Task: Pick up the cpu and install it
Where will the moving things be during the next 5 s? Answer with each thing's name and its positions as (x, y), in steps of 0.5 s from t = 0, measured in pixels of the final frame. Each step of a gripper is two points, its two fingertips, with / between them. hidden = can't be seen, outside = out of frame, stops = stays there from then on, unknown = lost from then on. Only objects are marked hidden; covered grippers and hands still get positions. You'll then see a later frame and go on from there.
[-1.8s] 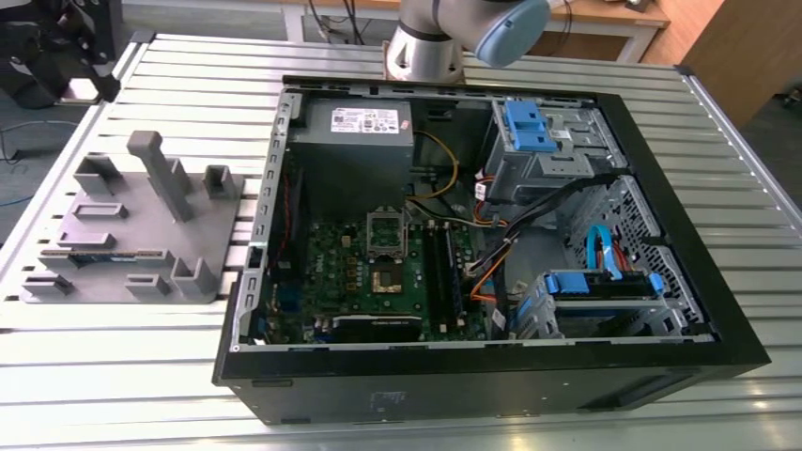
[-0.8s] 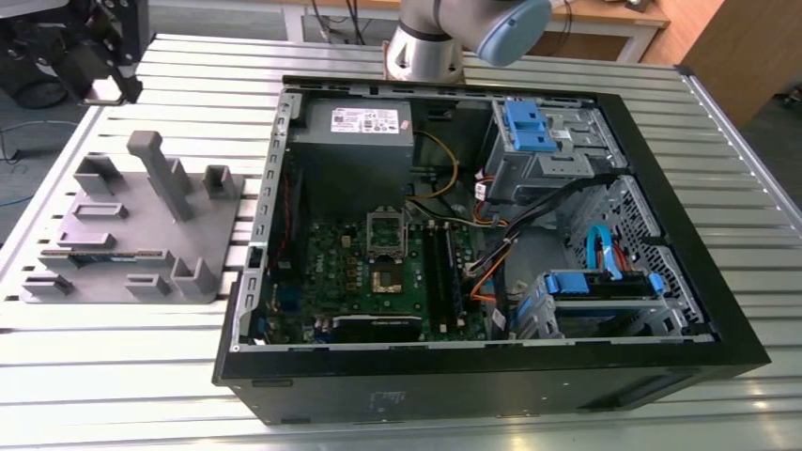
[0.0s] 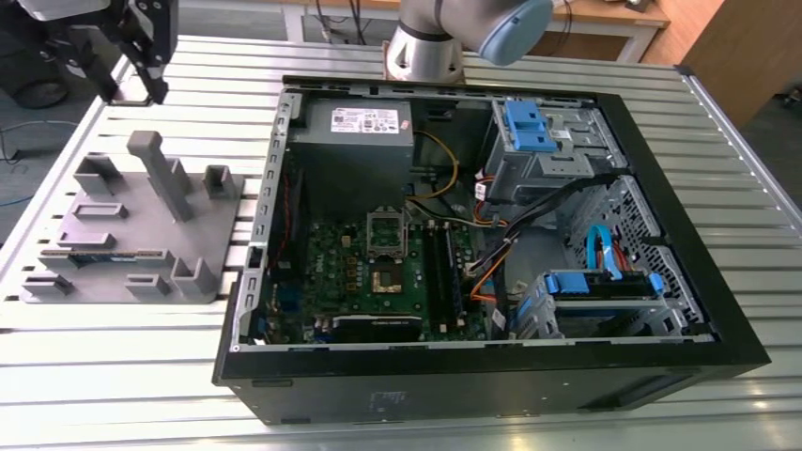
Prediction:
silver square CPU chip: (130, 91) (148, 93) (165, 94) (181, 95) (197, 95) (224, 96) (243, 97) (264, 98) (286, 98) (308, 99) (330, 100)
gripper: (162, 122)/(121, 123) (179, 122)/(137, 123) (196, 121)/(155, 123) (212, 121)/(171, 122) (228, 121)/(187, 122) (252, 120)/(211, 122) (268, 120)/(228, 121) (289, 120)/(249, 121) (309, 119)/(270, 121) (331, 119)/(292, 120) (355, 119)/(315, 120)

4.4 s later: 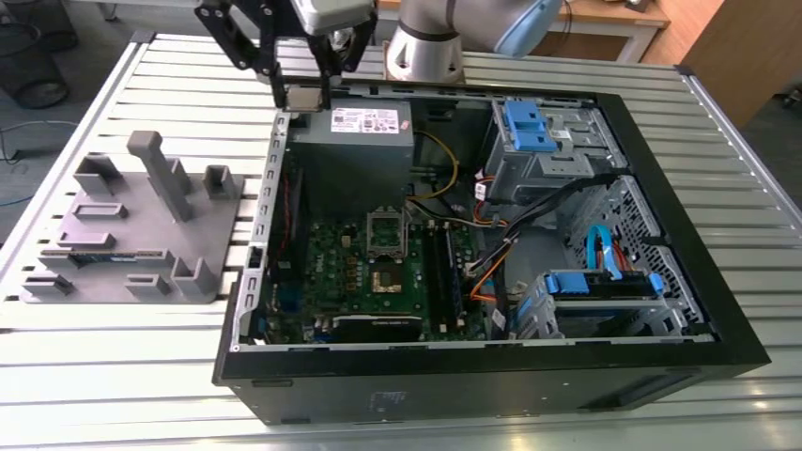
silver square CPU chip: (303, 99) (326, 100) (349, 101) (371, 102) (390, 103) (402, 104) (405, 106) (405, 108) (405, 115) (405, 124) (405, 134)
gripper: (327, 119)/(287, 120) (350, 119)/(311, 120) (372, 118)/(334, 120) (394, 118)/(355, 119) (415, 118)/(377, 119) (423, 118)/(385, 119) (424, 118)/(386, 119) (424, 122)/(386, 123) (424, 129)/(386, 130) (425, 138)/(387, 139) (426, 148)/(387, 150)

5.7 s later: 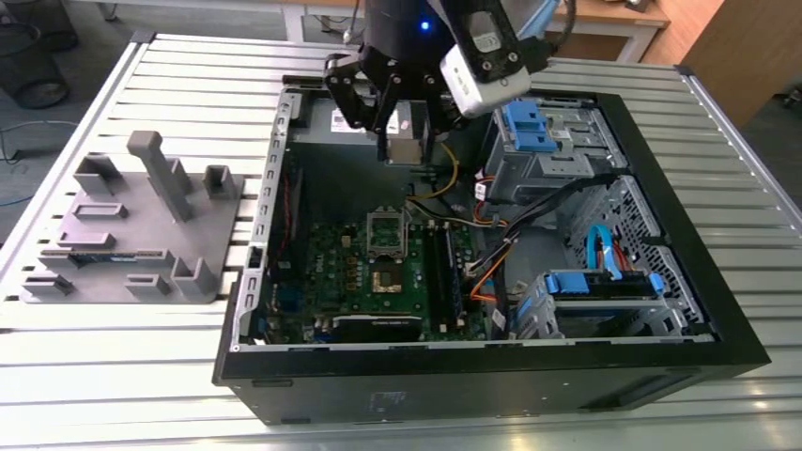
silver square CPU chip: (403, 150) (403, 162) (403, 171) (402, 178) (402, 184) (401, 190) (401, 195) (400, 200) (399, 206) stops
gripper: (427, 166)/(388, 168) (426, 177)/(388, 179) (426, 186)/(388, 187) (426, 192)/(388, 194) (425, 198)/(389, 200) (425, 204)/(389, 206) (424, 211)/(389, 212) (424, 217)/(389, 219) (423, 223)/(389, 225) stops

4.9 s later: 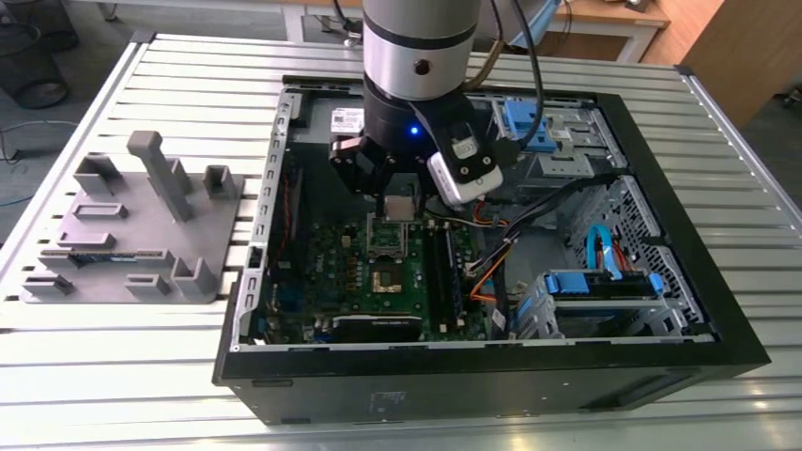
silver square CPU chip: (399, 208) (399, 209) (399, 211) (399, 212) (398, 214) (397, 217) (396, 219) stops
gripper: (423, 224)/(388, 226) (423, 227)/(388, 229) (423, 228)/(388, 230) (422, 229)/(388, 230) (422, 231)/(388, 233) (421, 235)/(387, 237) stops

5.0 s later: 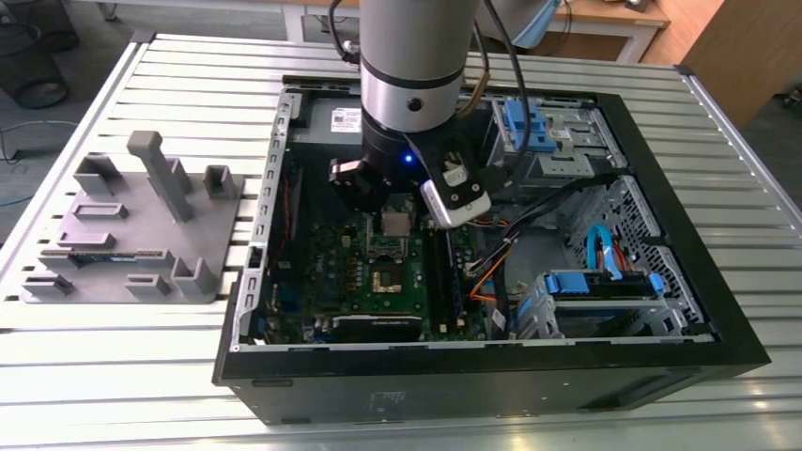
silver square CPU chip: (396, 224) (395, 226) (395, 227) (394, 230) (393, 231) (393, 231) (393, 231) (393, 232) (393, 233) (393, 238) (393, 242)
gripper: (420, 241)/(387, 243) (420, 243)/(387, 244) (419, 245)/(387, 247) (418, 247)/(386, 249) (418, 248)/(386, 250) (418, 249)/(386, 250) (418, 249)/(386, 251) (418, 249)/(386, 251) (418, 251)/(386, 253) (418, 256)/(386, 258) (419, 261)/(386, 263)

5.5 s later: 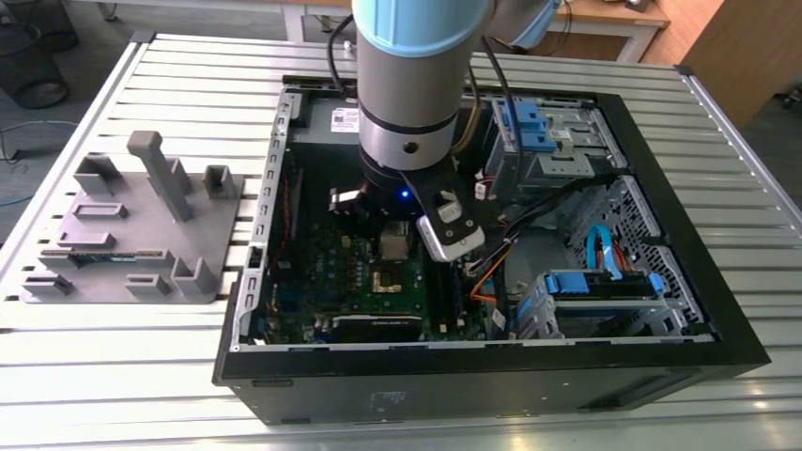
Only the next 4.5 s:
silver square CPU chip: (393, 247) (393, 248) (393, 250) (393, 251) (392, 253) (392, 256) (391, 260) (391, 264) (389, 269) (388, 272)
gripper: (419, 266)/(386, 267) (419, 268)/(386, 270) (419, 268)/(387, 270) (419, 269)/(387, 271) (418, 271)/(386, 273) (418, 276)/(386, 278) (418, 282)/(386, 283) (417, 285)/(385, 287) (415, 289)/(384, 291) (415, 294)/(383, 296)

